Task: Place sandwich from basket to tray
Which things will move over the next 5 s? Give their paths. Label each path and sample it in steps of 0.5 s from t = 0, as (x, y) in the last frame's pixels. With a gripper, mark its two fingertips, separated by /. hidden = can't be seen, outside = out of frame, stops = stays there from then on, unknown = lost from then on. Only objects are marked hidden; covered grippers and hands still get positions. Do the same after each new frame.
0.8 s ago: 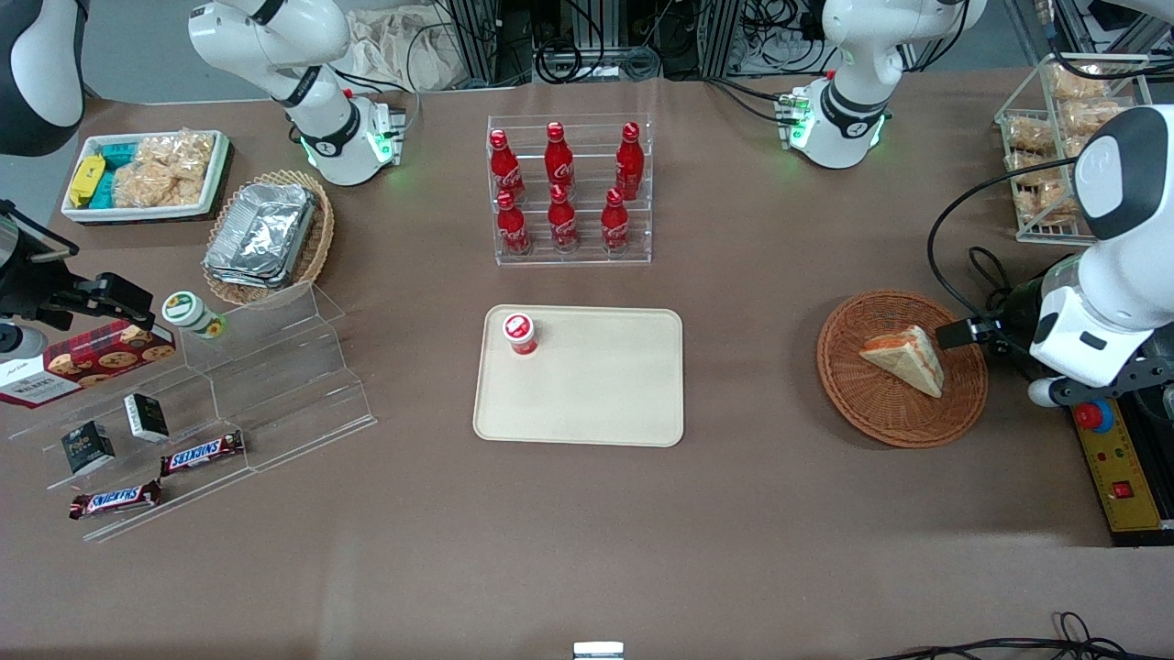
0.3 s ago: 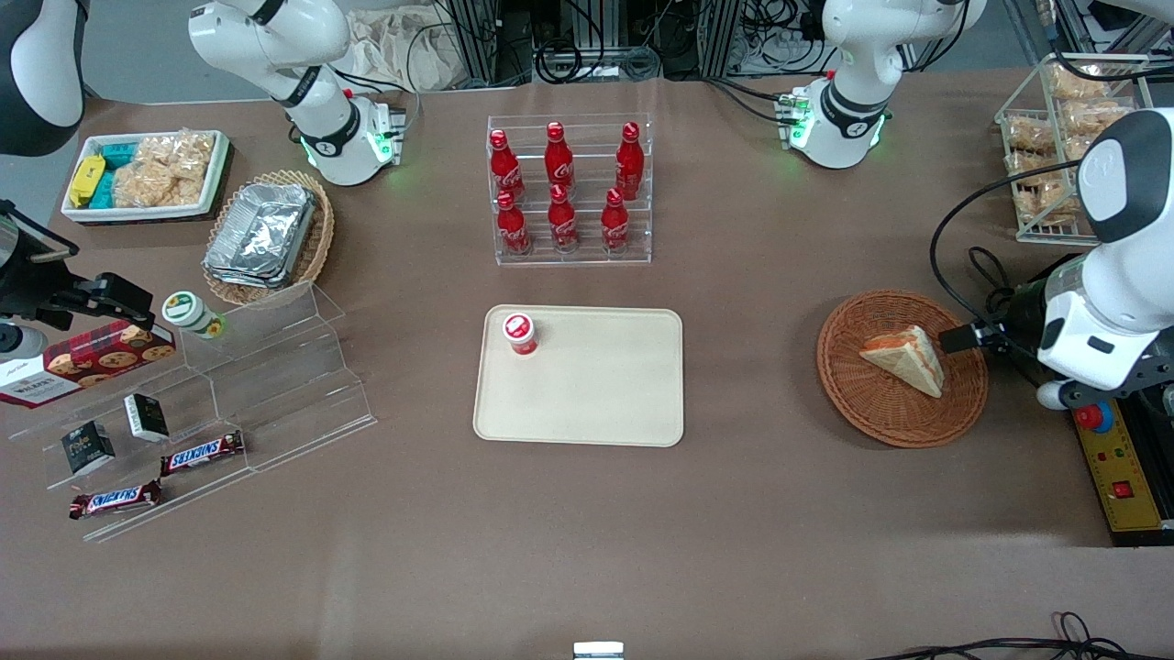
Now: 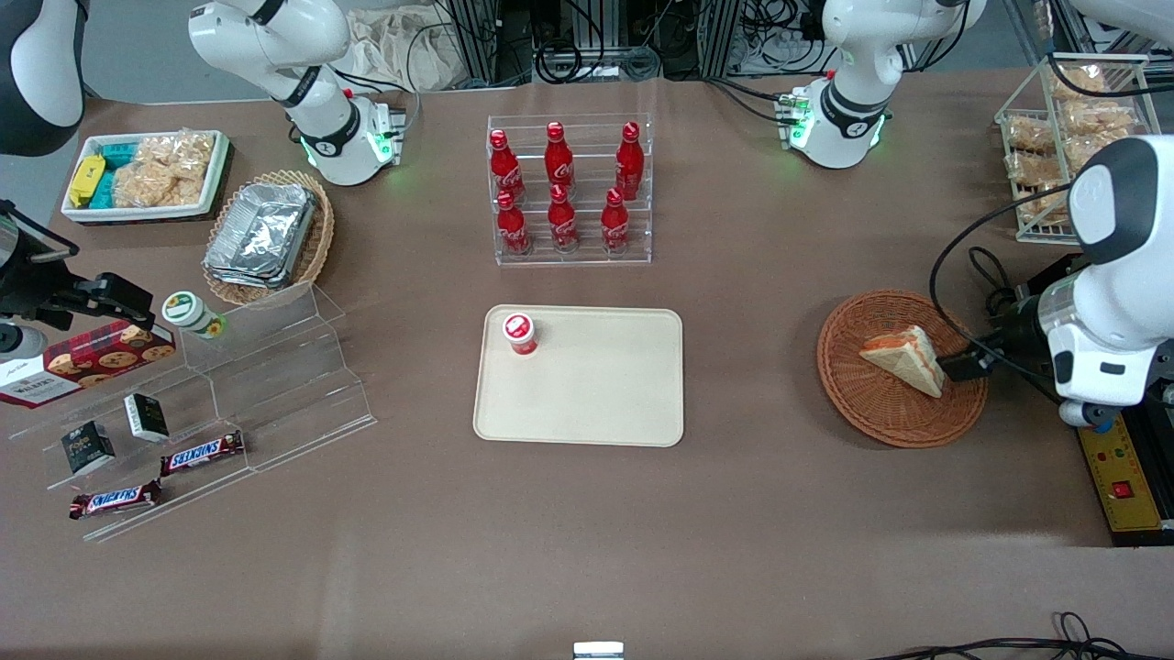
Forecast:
triangular sandwich: (906, 359) (906, 359) (906, 359) (906, 359) (906, 359) (908, 362) (910, 374) (854, 380) (777, 384) (664, 385) hidden
gripper: (953, 379)/(998, 340) (946, 395)/(978, 348) (936, 401)/(953, 351) (919, 383)/(928, 334) (917, 364)/(933, 317) (917, 355)/(924, 335) (932, 367)/(936, 358) (916, 373)/(923, 364) (774, 369)/(784, 362) (670, 365)/(680, 362) (665, 372)/(675, 370)

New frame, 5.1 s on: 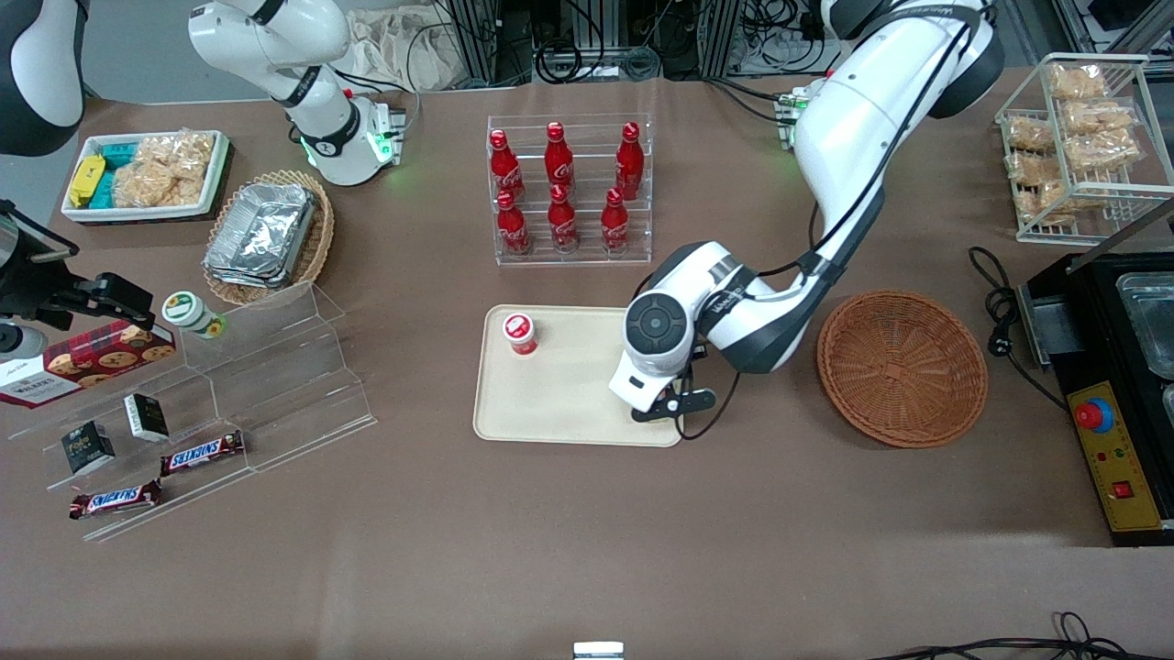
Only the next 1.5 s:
gripper: (662, 373)/(672, 371) (649, 382)/(669, 378) (685, 405)/(741, 385) (800, 374)/(855, 342)

